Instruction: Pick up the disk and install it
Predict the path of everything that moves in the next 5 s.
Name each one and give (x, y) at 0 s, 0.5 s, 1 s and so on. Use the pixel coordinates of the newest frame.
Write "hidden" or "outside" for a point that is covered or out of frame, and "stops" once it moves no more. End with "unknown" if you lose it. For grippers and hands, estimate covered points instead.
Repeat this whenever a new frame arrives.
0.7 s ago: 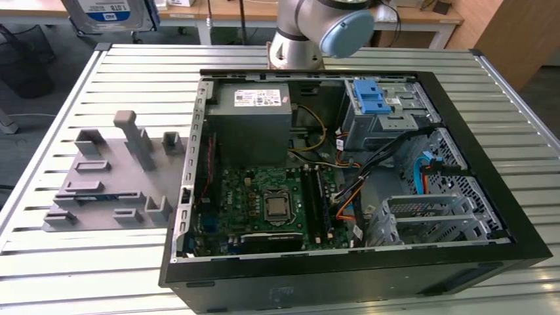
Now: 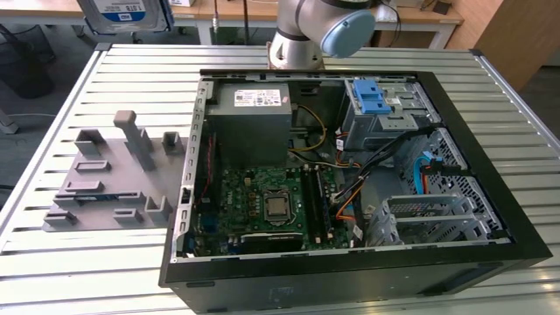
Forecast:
hard disk drive: (125, 15) (131, 15) (133, 15) (133, 15) (133, 15) (134, 15) (139, 15) stops

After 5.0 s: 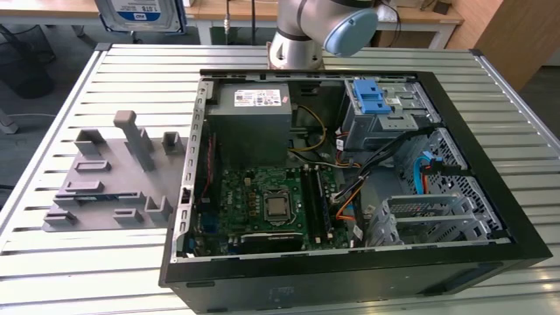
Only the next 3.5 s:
hard disk drive: (140, 15) (147, 15) (152, 16) (157, 17) (157, 18) (158, 20) (161, 21) (163, 22)

